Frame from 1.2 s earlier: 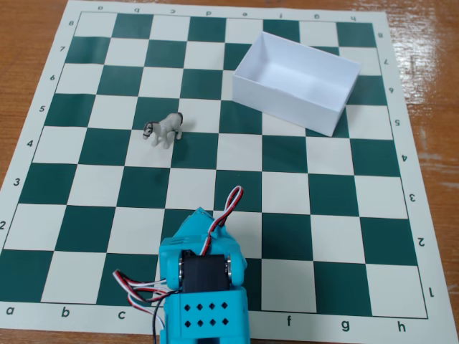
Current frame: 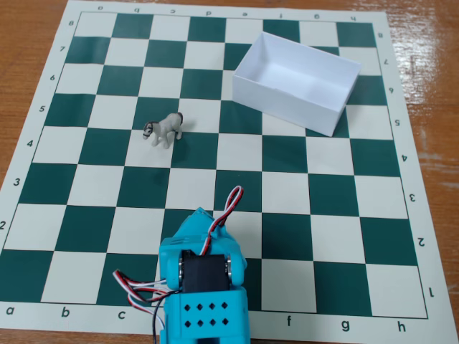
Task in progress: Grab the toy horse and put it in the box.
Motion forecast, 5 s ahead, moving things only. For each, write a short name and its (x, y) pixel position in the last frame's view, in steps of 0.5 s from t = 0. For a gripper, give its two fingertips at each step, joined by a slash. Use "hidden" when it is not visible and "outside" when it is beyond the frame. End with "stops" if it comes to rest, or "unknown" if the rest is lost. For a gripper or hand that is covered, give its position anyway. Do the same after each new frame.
gray toy horse: (164, 129) (164, 129) (164, 129) (164, 129) hidden hidden hidden hidden hidden (180, 124) hidden
gripper: outside outside outside (203, 316)/(220, 277) (194, 261)/(211, 229) (187, 233)/(204, 208) (185, 230)/(201, 209) (183, 225)/(198, 206) (184, 231)/(185, 229) (215, 206)/(216, 204) (276, 153)/(278, 151)

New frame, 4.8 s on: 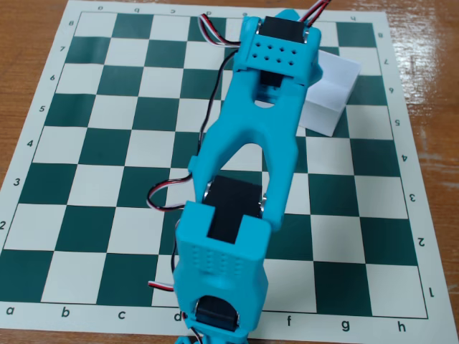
gripper: (258, 165)/(260, 163) (288, 135)/(290, 132) (278, 107)/(279, 105) (282, 95)/(290, 71) (258, 100)/(268, 67) (223, 222)/(238, 187) outside/(227, 311) outside outside/(224, 343) stops

